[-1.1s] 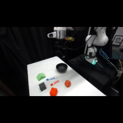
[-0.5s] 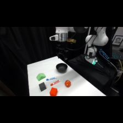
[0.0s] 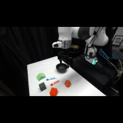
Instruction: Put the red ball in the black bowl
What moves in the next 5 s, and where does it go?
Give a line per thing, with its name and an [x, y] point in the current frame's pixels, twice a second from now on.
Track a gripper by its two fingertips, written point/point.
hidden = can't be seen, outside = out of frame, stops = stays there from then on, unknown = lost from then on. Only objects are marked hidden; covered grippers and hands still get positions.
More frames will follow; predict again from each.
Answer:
red ball with yellow dots: [68, 84] [68, 84] [68, 84] [68, 84] [68, 84] [68, 84] [67, 84] [67, 83] [67, 80] [66, 74] [62, 67]
gripper: [61, 64]/[68, 67] [61, 69]/[68, 73] [62, 74]/[68, 78] [64, 77]/[71, 82] [65, 80]/[72, 84] [65, 81]/[72, 86] [66, 83]/[69, 85] [67, 83]/[67, 84] [66, 81]/[67, 82] [66, 74]/[67, 74] [62, 67]/[62, 67]

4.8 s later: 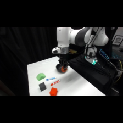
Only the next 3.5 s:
red ball with yellow dots: [64, 69] [61, 64] [60, 61] [61, 62] [62, 63] [62, 65] [61, 68] [61, 68]
gripper: [64, 69]/[64, 70] [60, 64]/[60, 64] [60, 61]/[60, 62] [62, 62]/[62, 62] [61, 63]/[62, 64] [61, 64]/[62, 65] [60, 63]/[62, 66] [59, 60]/[61, 63]

